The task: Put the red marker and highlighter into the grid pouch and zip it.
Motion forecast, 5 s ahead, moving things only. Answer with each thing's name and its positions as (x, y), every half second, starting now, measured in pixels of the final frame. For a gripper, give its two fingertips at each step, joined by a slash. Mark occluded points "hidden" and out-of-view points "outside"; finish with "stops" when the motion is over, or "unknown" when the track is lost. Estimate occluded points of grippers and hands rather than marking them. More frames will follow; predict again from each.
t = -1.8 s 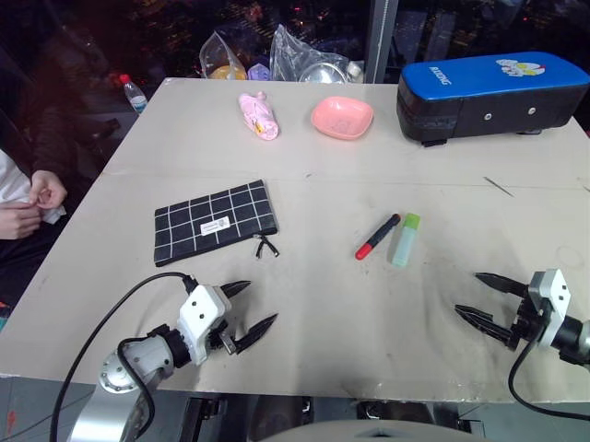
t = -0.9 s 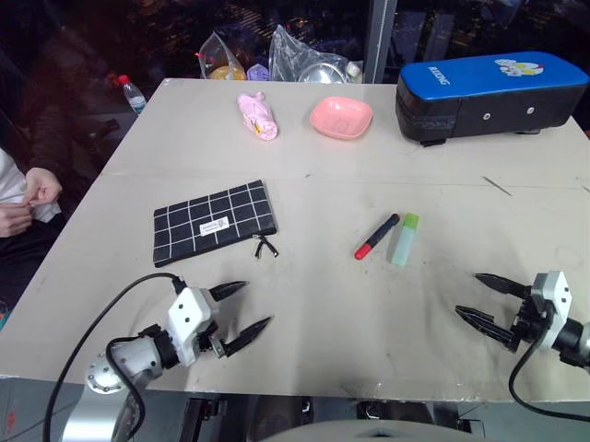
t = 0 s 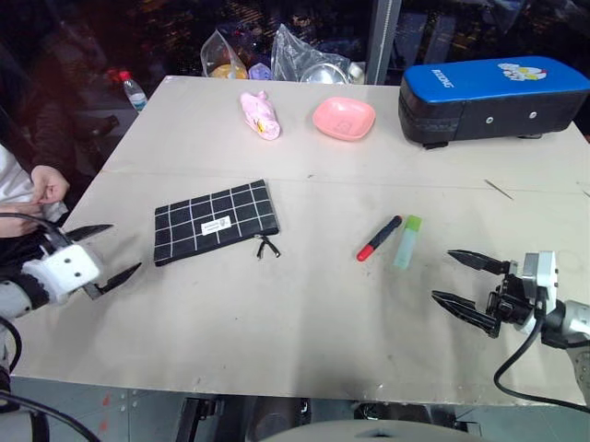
black grid pouch: (214, 223) (227, 219) (244, 213) (257, 209) (264, 201) (284, 193) (317, 198) (335, 206) (335, 206) (336, 197) (341, 192)
left gripper: (113, 225)/(142, 262) (165, 210)/(186, 251) (208, 203)/(224, 242) (242, 199)/(243, 230) (259, 205)/(257, 220) (285, 195)/(286, 199) (319, 194)/(321, 198) (336, 208)/(337, 212) (336, 214)/(337, 217) (331, 206)/(332, 209) (336, 194)/(336, 198)
right gripper: (447, 251)/(431, 293) (449, 243)/(432, 285) (448, 233)/(431, 276) (449, 232)/(431, 274) (449, 231)/(429, 273) (430, 202)/(402, 237) (404, 177)/(374, 200) (388, 173)/(361, 193) (374, 178)/(368, 185) (372, 181)/(371, 186) (349, 194)/(348, 199)

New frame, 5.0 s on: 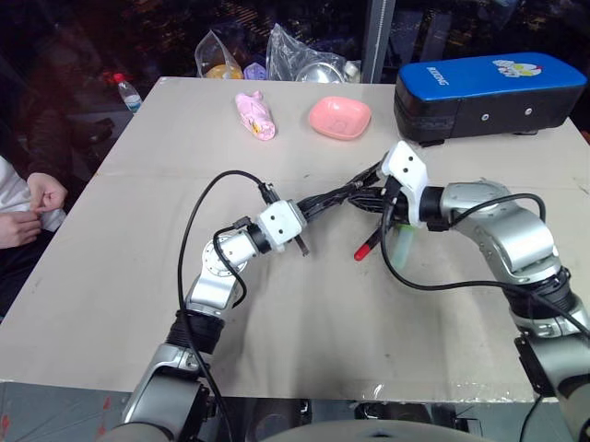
black grid pouch: (341, 192) (344, 190) (348, 189) (348, 194) (344, 197) (342, 192) (341, 189) (343, 189) (350, 190) (360, 196) (363, 198)
red and black marker: (377, 237) (377, 237) (377, 237) (377, 237) (377, 237) (377, 237) (377, 237) (357, 236) (340, 235) (340, 237) (347, 239)
green highlighter: (406, 240) (406, 240) (406, 240) (406, 240) (406, 240) (406, 240) (405, 239) (418, 225) (420, 199) (403, 188) (383, 199)
left gripper: (336, 194)/(336, 198) (337, 195)/(338, 199) (338, 197)/(339, 201) (339, 201)/(340, 204) (338, 202)/(339, 206) (330, 200)/(331, 203) (326, 198)/(327, 201) (328, 197)/(329, 200) (336, 199)/(336, 203) (347, 207)/(348, 211) (352, 209)/(353, 212)
right gripper: (349, 194)/(348, 199) (349, 196)/(343, 212) (364, 180)/(358, 193) (360, 184)/(357, 190) (356, 206)/(351, 213) (389, 228)/(372, 235) (410, 246)/(384, 252) (427, 240)/(409, 246) (437, 203)/(430, 216) (419, 177)/(422, 198) (387, 181)/(394, 211)

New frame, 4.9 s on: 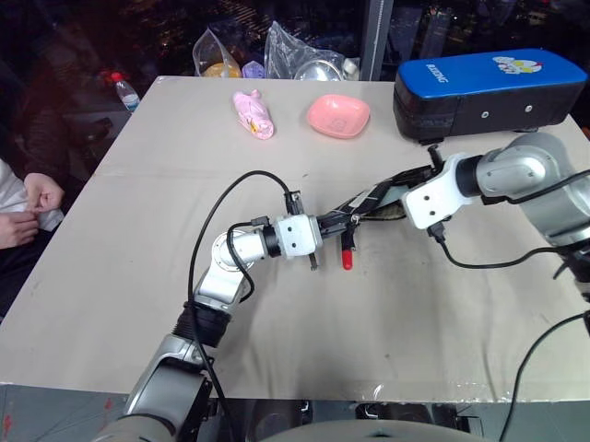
black grid pouch: (369, 204) (342, 173) (318, 148) (310, 152) (320, 162) (351, 180) (372, 184) (382, 186) (392, 189) (401, 195) (398, 196)
red and black marker: (347, 239) (347, 239) (348, 238) (348, 237) (378, 196) (432, 127) (408, 171) (403, 184) (399, 192) hidden hidden
left gripper: (358, 215)/(359, 219) (329, 182)/(330, 186) (301, 154)/(303, 158) (294, 157)/(296, 161) (304, 169)/(305, 172) (335, 188)/(336, 192) (358, 194)/(359, 198) (368, 187)/(369, 191) (376, 187)/(377, 191) (381, 196)/(382, 200) (379, 198)/(380, 202)
right gripper: (390, 180)/(400, 208) (374, 184)/(368, 221) (353, 212)/(336, 244) (351, 223)/(340, 238) (380, 190)/(374, 198) (434, 120)/(432, 134) (413, 157)/(416, 173) (407, 167)/(409, 182) (404, 176)/(404, 190) (404, 185)/(404, 197) (391, 191)/(389, 204)

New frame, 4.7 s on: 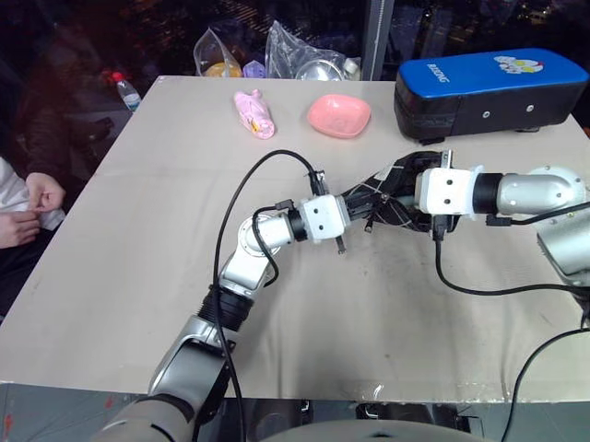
black grid pouch: (401, 195) (397, 197) (392, 198) (387, 199) (379, 193) (379, 192) (381, 192) (383, 193) (388, 196) stops
left gripper: (382, 198)/(383, 202) (378, 198)/(379, 202) (374, 199)/(375, 202) (370, 200)/(371, 203) (362, 193)/(363, 197) (363, 194)/(364, 197) (364, 195)/(365, 199) (365, 196)/(366, 200) (370, 201)/(371, 204) stops
right gripper: (399, 185)/(399, 197) (386, 195)/(383, 208) (372, 205)/(366, 219) (358, 208)/(355, 221) (355, 197)/(353, 205) (377, 183)/(375, 188) (415, 163)/(414, 167) (420, 171)/(415, 180) (409, 180)/(406, 191) (393, 184)/(393, 195) (386, 190)/(386, 200)

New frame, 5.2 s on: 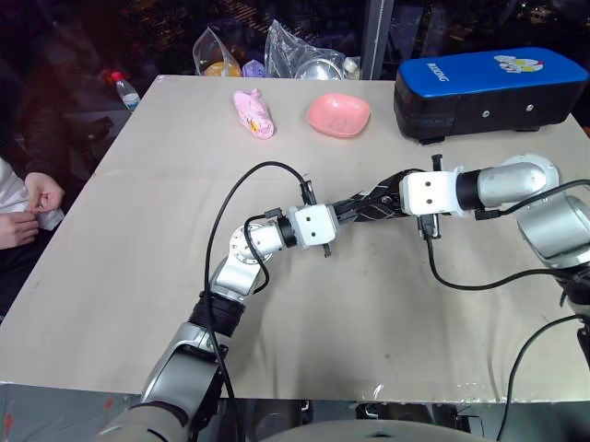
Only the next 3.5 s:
black grid pouch: (392, 198) (390, 198) (389, 198) (389, 198) (389, 198) (388, 198) (387, 193) (383, 178)
left gripper: (372, 203)/(372, 206) (371, 203)/(371, 207) (370, 203)/(371, 207) (370, 203)/(371, 207) (370, 203)/(371, 207) (370, 203)/(370, 207) (368, 201)/(369, 205) (363, 191)/(364, 194)
right gripper: (384, 192)/(385, 201) (393, 190)/(393, 199) (399, 189)/(399, 197) (396, 188)/(396, 198) (390, 186)/(390, 199) (384, 190)/(384, 195) (398, 177)/(398, 182) (454, 132)/(454, 135)

